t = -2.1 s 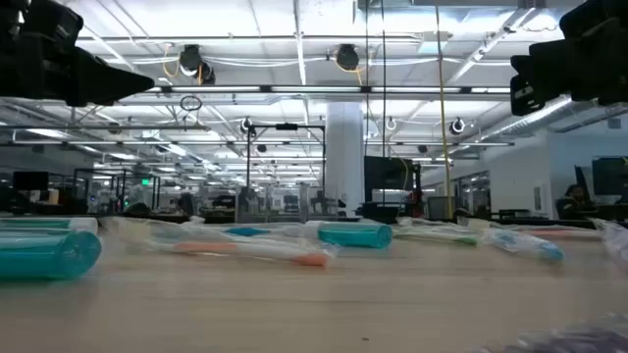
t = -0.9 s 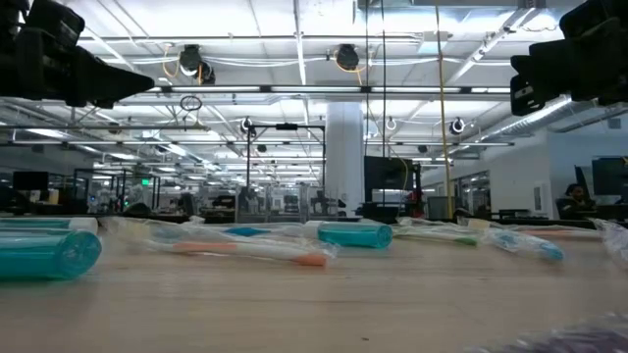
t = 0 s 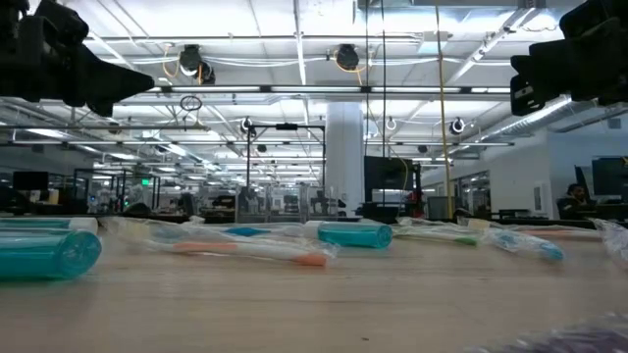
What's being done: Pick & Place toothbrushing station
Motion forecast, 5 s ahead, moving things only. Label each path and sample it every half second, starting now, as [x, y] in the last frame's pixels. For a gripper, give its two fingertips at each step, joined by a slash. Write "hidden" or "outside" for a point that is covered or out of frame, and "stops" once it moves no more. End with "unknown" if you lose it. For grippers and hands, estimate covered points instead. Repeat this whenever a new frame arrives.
wrapped pink toothbrush: [114, 230] [114, 230] [114, 230] [114, 230] [114, 230] [114, 230] [134, 212] [180, 175] [243, 126] [269, 155] [269, 178]
robot's left gripper: [153, 83]/[151, 80] [163, 73]/[162, 66] [184, 130]/[193, 120] [111, 187]/[131, 183] [99, 216]/[121, 211] [99, 230]/[119, 229] [143, 223]/[144, 223] [218, 119]/[219, 119] [260, 88]/[260, 88] [286, 132]/[286, 132] [281, 149]/[283, 149]
robot's right gripper: [530, 74]/[515, 82] [493, 56]/[487, 61] [486, 43]/[487, 47] [486, 41]/[487, 45] [486, 41]/[487, 45] [485, 43]/[486, 47] [483, 47]/[485, 50] [480, 56]/[482, 59] [480, 58]/[481, 62] [488, 35]/[490, 39] [482, 49]/[484, 53]

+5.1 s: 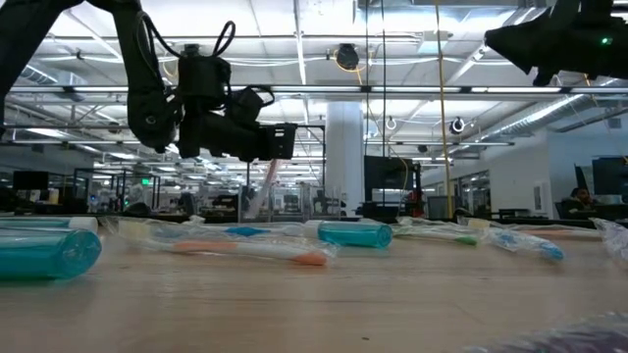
robot's left gripper: [279, 149]/[283, 149] [272, 153]/[281, 152] [246, 116]/[255, 114] [237, 122]/[245, 120] [246, 122]/[253, 119] [246, 123]/[253, 119] [252, 115]/[258, 111] [253, 111]/[259, 107] [251, 114]/[257, 111] [250, 116]/[256, 113] [254, 109]/[260, 105]
robot's right gripper: [483, 48]/[484, 53] [496, 12]/[492, 20] [495, 10]/[489, 18] [421, 68]/[418, 73] [335, 152]/[333, 155] [296, 180]/[297, 183] [254, 74]/[252, 85] [292, 128]/[290, 134] [313, 177]/[317, 189] [326, 213]/[335, 222] [307, 238]/[315, 241]

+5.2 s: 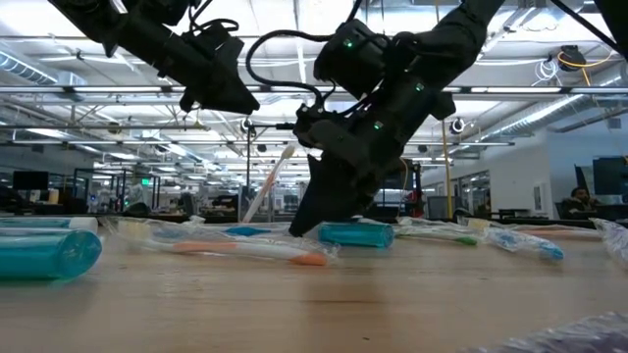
teal mouthwash bottle: [349, 233] [359, 222] [369, 211] [366, 195] [312, 160] [282, 150] [284, 183] [284, 200] stops
robot's left gripper: [253, 112]/[259, 108] [247, 122]/[254, 118] [247, 122]/[253, 118] [247, 122]/[253, 118] [241, 85]/[246, 80] [239, 84]/[245, 81] [238, 87]/[244, 84] [235, 95]/[240, 91] stops
robot's right gripper: [314, 249]/[323, 250] [334, 247]/[340, 246] [343, 251]/[346, 250] [323, 177]/[324, 178] [277, 80]/[281, 82] [272, 134]/[277, 137] [278, 165]/[285, 167] [277, 163]/[285, 165] [286, 151]/[294, 152] [359, 149]/[364, 150] [367, 180]/[370, 184]

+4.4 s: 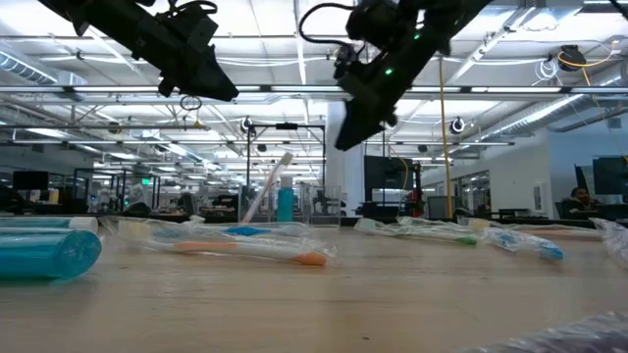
wrapped green toothbrush: [417, 232] [417, 232] [417, 232] [421, 232] [425, 232] [402, 206] [362, 164] [321, 123] [311, 141] [309, 140] [310, 154]
wrapped blue toothbrush: [518, 241] [518, 241] [518, 241] [522, 242] [525, 242] [529, 242] [532, 242] stops
robot's left gripper: [233, 98]/[238, 94] [233, 98]/[238, 94] [235, 94]/[241, 89] [235, 94]/[241, 90] [236, 95]/[241, 89] [236, 93]/[242, 88] [237, 91]/[243, 87] [246, 70]/[251, 64] [245, 72]/[250, 67] [241, 84]/[246, 79] [239, 88]/[244, 83]
robot's right gripper: [343, 147]/[348, 148] [378, 177]/[381, 179] [373, 209]/[377, 210] [384, 219]/[389, 218] [393, 235]/[397, 235] [346, 164]/[346, 165] [331, 72]/[331, 72] [316, 99]/[316, 99] [307, 118]/[307, 118] [302, 116]/[302, 116] [305, 128]/[305, 128]

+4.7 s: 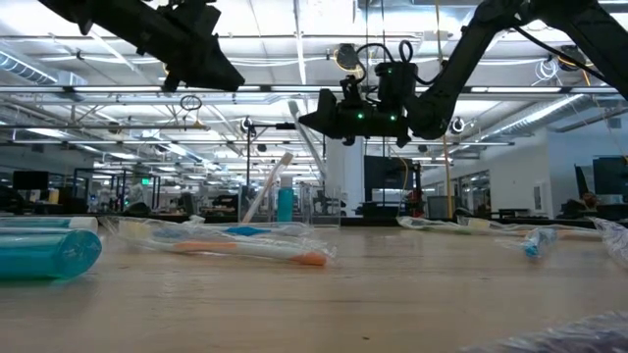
wrapped pink toothbrush: [267, 187] [267, 187] [267, 187] [277, 188] [295, 187] stops
teal mouthwash bottle: [286, 201] [286, 201] [286, 201] [296, 201] [320, 202] stops
wrapped green toothbrush: [310, 143] [311, 162] [311, 180] [329, 186] [347, 185] stops
wrapped green toothbrush: [182, 228] [182, 228] [182, 228] [182, 228] [182, 228] [182, 228] [182, 228] [182, 228] [182, 228] [186, 217] [260, 126]
clear plastic toothbrush holder: [291, 206] [291, 206] [291, 206] [300, 206] [316, 206] stops
robot's left gripper: [239, 88]/[245, 82] [239, 88]/[244, 83] [239, 88]/[244, 83] [231, 104]/[237, 98] [232, 102]/[238, 95] [232, 100]/[238, 92] [189, 151]/[199, 146] [183, 205]/[197, 203] [178, 234]/[192, 233] [195, 215]/[197, 215] [269, 97]/[270, 97]
robot's right gripper: [306, 118]/[306, 118] [306, 146]/[306, 146] [304, 158]/[304, 158] [328, 165]/[328, 165] [348, 167]/[350, 167] [366, 155]/[371, 154] [382, 167]/[385, 166] [381, 156]/[384, 156] stops

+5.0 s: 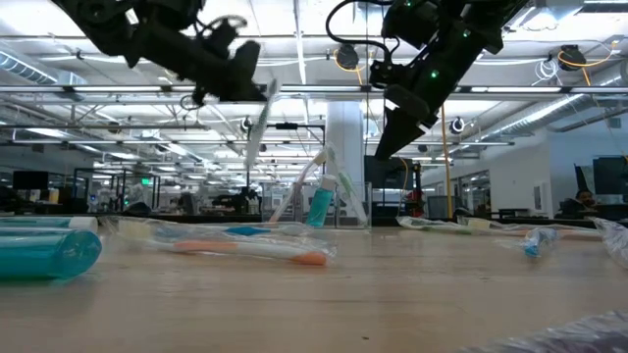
wrapped green toothbrush: [260, 126] [268, 146] [276, 167] [279, 177] stops
wrapped orange toothbrush: [532, 230] [532, 230] [532, 230] [532, 230] [532, 230] [532, 230] [532, 230] [532, 230] [532, 231] [470, 202] [409, 173]
robot's left gripper: [269, 97]/[270, 97] [284, 116]/[284, 116] [277, 162]/[279, 162] [274, 155]/[284, 155] [249, 152]/[258, 154] [251, 156]/[259, 158] [252, 156]/[260, 157] [256, 150]/[265, 150] [258, 151]/[266, 150] [258, 151]/[266, 150] [268, 133]/[277, 131]
robot's right gripper: [380, 156]/[384, 155] [380, 155]/[383, 155] [384, 161]/[387, 160] [401, 175]/[404, 174] [501, 195]/[506, 191] [507, 199]/[513, 198] [516, 192]/[517, 187] [503, 212]/[505, 207] [513, 231]/[514, 230] [478, 190]/[478, 190] [347, 54]/[347, 54]

